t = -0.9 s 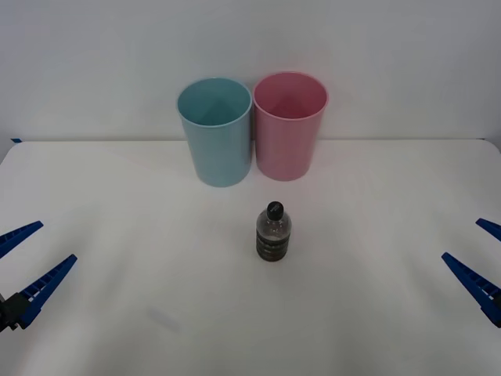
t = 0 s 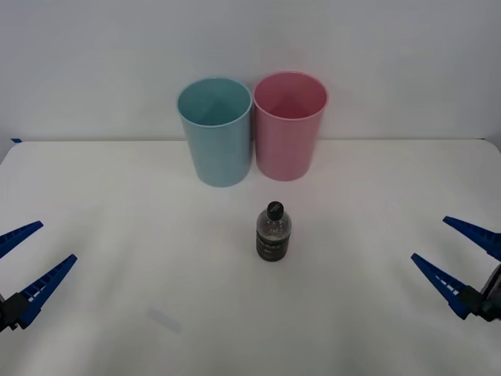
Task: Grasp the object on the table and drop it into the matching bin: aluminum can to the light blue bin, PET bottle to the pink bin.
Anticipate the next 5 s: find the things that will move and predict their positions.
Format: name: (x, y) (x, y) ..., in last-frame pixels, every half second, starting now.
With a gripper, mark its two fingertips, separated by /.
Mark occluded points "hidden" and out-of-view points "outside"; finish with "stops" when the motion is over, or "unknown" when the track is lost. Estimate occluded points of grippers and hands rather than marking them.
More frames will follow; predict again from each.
PET bottle with black cap: (273, 233) (273, 233) (273, 233) (273, 233) (273, 233) (273, 233) (273, 233) (273, 231) (278, 224) (293, 185) (310, 135)
robot's right gripper: (420, 256)/(449, 223) (378, 259)/(404, 223) (340, 259)/(364, 223) (308, 260)/(333, 225) (280, 256)/(307, 223) (260, 252)/(289, 220) (251, 247)/(282, 216) (262, 234)/(272, 224) (268, 226)/(274, 220) (274, 200)/(280, 194) (295, 142)/(301, 138)

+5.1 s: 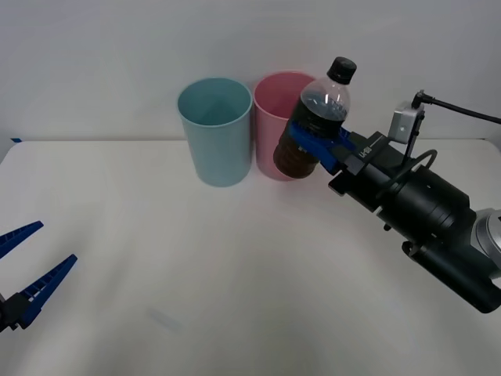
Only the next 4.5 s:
PET bottle with black cap: (315, 122) (321, 62) (317, 31) (301, 31) (293, 34) (293, 113) (291, 138) stops
robot's right gripper: (297, 125)/(304, 121) (306, 64)/(313, 61) (303, 32)/(310, 29) (287, 30)/(294, 28) (281, 37)/(290, 34) (264, 44)/(303, 28) (280, 61)/(318, 42) (311, 101)/(346, 79) (340, 151)/(372, 124) (368, 204)/(400, 168)

